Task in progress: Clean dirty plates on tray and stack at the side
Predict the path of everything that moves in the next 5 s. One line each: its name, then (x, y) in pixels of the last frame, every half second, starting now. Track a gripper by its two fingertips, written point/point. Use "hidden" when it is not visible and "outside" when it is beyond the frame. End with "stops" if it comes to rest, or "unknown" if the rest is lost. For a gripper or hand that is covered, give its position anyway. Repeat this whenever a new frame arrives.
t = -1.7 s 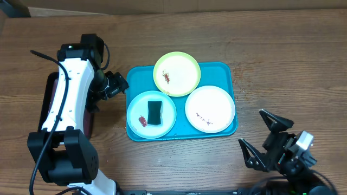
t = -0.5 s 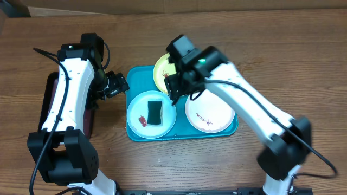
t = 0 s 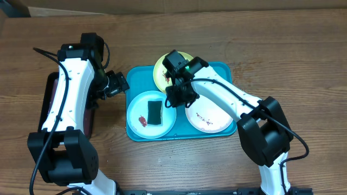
robot's left gripper: (99, 106)/(124, 93) (100, 106)/(125, 93) (106, 106)/(130, 94) (109, 107)/(133, 95) (110, 106)/(134, 95) (119, 104)/(143, 94) (118, 104)/(143, 95) (118, 105)/(143, 95) (122, 104)/(146, 96) (135, 107)/(157, 103) (141, 103)/(162, 106)
robot's right gripper: (173, 104)/(181, 102) (171, 108)/(179, 105) (174, 109)/(177, 108) (174, 110)/(174, 110) (172, 113)/(172, 113) (169, 114)/(180, 115) (172, 105)/(179, 105) (175, 106)/(179, 106) (177, 107)/(177, 107) stops

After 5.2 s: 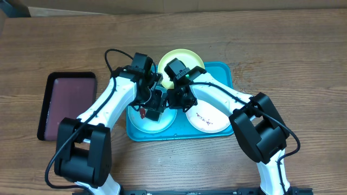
dark green sponge: (155, 109) (155, 109) (155, 109) (155, 109) (155, 109) (155, 109) (154, 109) (154, 110) (154, 110) (145, 113) (134, 115)
robot's left gripper: (144, 103)/(164, 108) (144, 105)/(163, 110) (145, 107)/(163, 111) (145, 107)/(163, 111) (145, 109)/(163, 112) (144, 108)/(162, 111) (147, 108)/(163, 112) (148, 111)/(161, 113) (155, 111)/(155, 111) (148, 113)/(148, 113) (128, 113)/(129, 113)

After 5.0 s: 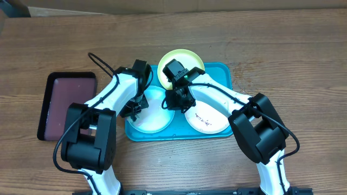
light blue plate: (151, 109) (151, 110) (151, 110) (150, 111) (151, 111) (150, 113) (150, 104) (153, 92) (149, 80) (145, 78) (144, 81)
dark green sponge: (134, 115) (141, 106) (144, 108) (131, 105) (150, 114) (136, 123) (109, 110) (80, 101) (65, 107) (62, 109) (62, 109)
robot's left gripper: (128, 113)/(129, 113) (148, 101)/(148, 100) (138, 107)/(138, 107) (129, 102)/(129, 102) (149, 112)/(150, 112) (133, 122)/(133, 122) (109, 109)/(109, 108) (75, 98)/(75, 98) (57, 107)/(58, 107) stops
robot's right gripper: (175, 107)/(175, 107) (175, 107)/(175, 107) (175, 107)/(175, 107) (175, 108)/(175, 108) (175, 108)/(175, 108) (174, 109)/(174, 109) (176, 109)/(176, 109) (177, 85)/(177, 85) (176, 72)/(176, 72) (162, 72)/(162, 72) (161, 71)/(161, 71)

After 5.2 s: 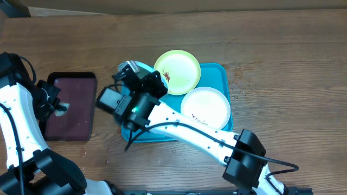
light blue plate: (143, 82) (184, 79) (224, 76) (265, 73) stops
yellow plate: (177, 72) (177, 72) (177, 72) (177, 72) (177, 72) (177, 72) (172, 76) (160, 85) (151, 94) (150, 96) (150, 97)
dark green sponge: (62, 109) (63, 109) (63, 109) (63, 109) (71, 103) (72, 100) (78, 95) (92, 88) (105, 83) (109, 83) (113, 83)
robot's left gripper: (57, 107)/(57, 106) (58, 106)/(58, 106) (57, 106)/(57, 106) (58, 107)/(59, 107) (68, 101)/(68, 101) (71, 100)/(71, 99) (71, 100)/(71, 99) (78, 93)/(78, 93) (108, 84)/(108, 84) (112, 84)/(112, 84) (112, 85)/(112, 85)
robot's right gripper: (161, 74)/(161, 74) (208, 56)/(208, 56) (278, 66)/(278, 66) (279, 79)/(290, 88) (232, 53)/(248, 59) (188, 67)/(205, 64) (194, 70)/(201, 70) (187, 78)/(187, 78) (173, 97)/(174, 97) (167, 92)/(177, 92) (171, 85)/(177, 83)

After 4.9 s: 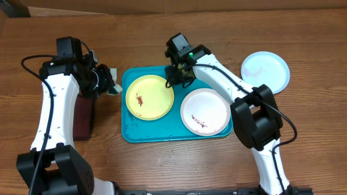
dark green sponge: (113, 83) (113, 83) (126, 81) (134, 89) (142, 98) (132, 99) (136, 91) (150, 91) (136, 102) (138, 93) (150, 98)
robot's left gripper: (112, 85)/(112, 85) (112, 85)/(112, 85) (125, 83)/(126, 83) (144, 89)/(144, 89) (147, 97)/(147, 97) (125, 104)/(125, 104) (134, 80)/(134, 80) (151, 90)/(151, 90) (132, 103)/(132, 103) (133, 83)/(134, 83) (154, 101)/(154, 101)
robot's right gripper: (170, 81)/(176, 80) (172, 92)/(177, 90) (174, 94)/(174, 94) (174, 96)/(174, 96) stops

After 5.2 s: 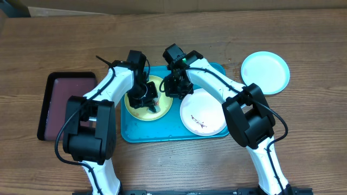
yellow plate: (149, 98) (148, 97) (150, 93) (154, 75) (150, 67) (156, 68) (188, 61) (236, 46) (251, 58) (266, 69) (266, 72)
dark green sponge: (153, 106) (128, 97) (92, 84) (68, 91) stops
robot's left gripper: (151, 105)/(152, 105) (122, 105)/(122, 105) (87, 75)/(87, 74) (60, 92)/(60, 91) (62, 90)/(62, 89) stops
robot's right gripper: (173, 96)/(173, 96) (171, 97)/(171, 97) (173, 92)/(173, 92) (177, 62)/(177, 62) (162, 60)/(162, 60) (166, 60)/(166, 60) (201, 57)/(201, 57) (281, 59)/(281, 59) (292, 74)/(292, 74) (288, 76)/(291, 78) (263, 75)/(271, 81)

